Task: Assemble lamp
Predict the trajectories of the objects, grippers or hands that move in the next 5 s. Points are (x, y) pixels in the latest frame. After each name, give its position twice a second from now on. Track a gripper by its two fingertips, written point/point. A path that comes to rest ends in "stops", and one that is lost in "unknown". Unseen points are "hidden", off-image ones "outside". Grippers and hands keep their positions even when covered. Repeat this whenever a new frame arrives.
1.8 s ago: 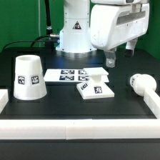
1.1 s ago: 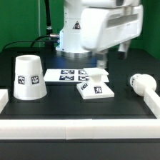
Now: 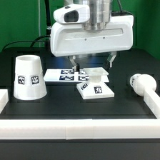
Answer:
white square lamp base: (96, 84) (96, 84) (96, 84) (98, 85) (98, 85) (97, 85) (97, 85) (99, 87) (108, 98) (128, 106) (140, 109)
gripper: (79, 71)/(105, 68) (82, 72)/(109, 70) (80, 75)/(105, 71) (82, 75)/(108, 71) (86, 73)/(111, 70) (85, 78)/(110, 74) (88, 78)/(107, 75) (88, 78)/(107, 75) (98, 90)/(119, 87) (118, 98)/(143, 95) (131, 103)/(157, 100)

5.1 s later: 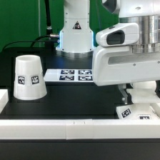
gripper: (132, 103)/(158, 100) (132, 103)/(158, 100) (126, 99)/(159, 95) (118, 73)/(147, 70) (118, 71)/(146, 68) (132, 72)/outside (132, 72)/outside (133, 76)/outside (130, 76)/(157, 75) (133, 74)/(159, 73) (132, 81)/(158, 80)

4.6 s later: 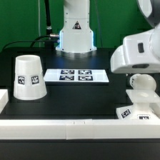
white lamp bulb: (143, 84) (143, 84) (143, 84) (142, 84) (142, 81) (145, 53) (148, 51) (153, 50) (153, 54) (151, 58) (150, 60)
gripper: (132, 75)/(159, 74) (133, 82)/(159, 81) (132, 88)/(157, 87) (133, 90)/(154, 89) (133, 86)/(154, 85) (134, 59)/(157, 55) (137, 60)/outside (145, 51)/outside (152, 47)/outside (146, 51)/outside (142, 54)/outside

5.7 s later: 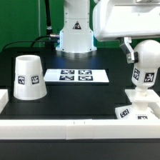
white lamp bulb: (146, 68) (147, 72) (146, 74) stops
gripper: (137, 62)/outside (137, 67)/outside (138, 69)/outside (135, 67)/outside (137, 50)/outside (137, 52)/outside (136, 53)/outside (135, 61)/outside (133, 66)/outside (132, 69)/outside (135, 68)/(159, 63)

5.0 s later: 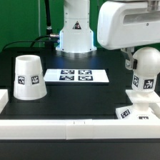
gripper: (135, 68)/(159, 63) (132, 67)/outside (130, 65)/outside (135, 63)/(157, 68) (137, 63)/(159, 69) (132, 64)/outside (130, 66)/outside (130, 68)/outside (132, 69)/(159, 63) (135, 71)/(150, 62) (146, 71)/(147, 63)

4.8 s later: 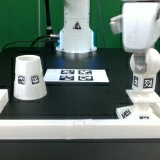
gripper: (140, 71)/(147, 63) (151, 71)/(143, 62) (154, 72)/(138, 63) (151, 71)/(139, 64) (143, 71)/(147, 64) (137, 70)/(153, 65) (131, 69)/(157, 67) (129, 68)/(159, 68) (129, 67)/(158, 70) (137, 66)/(158, 72) (135, 64)/outside

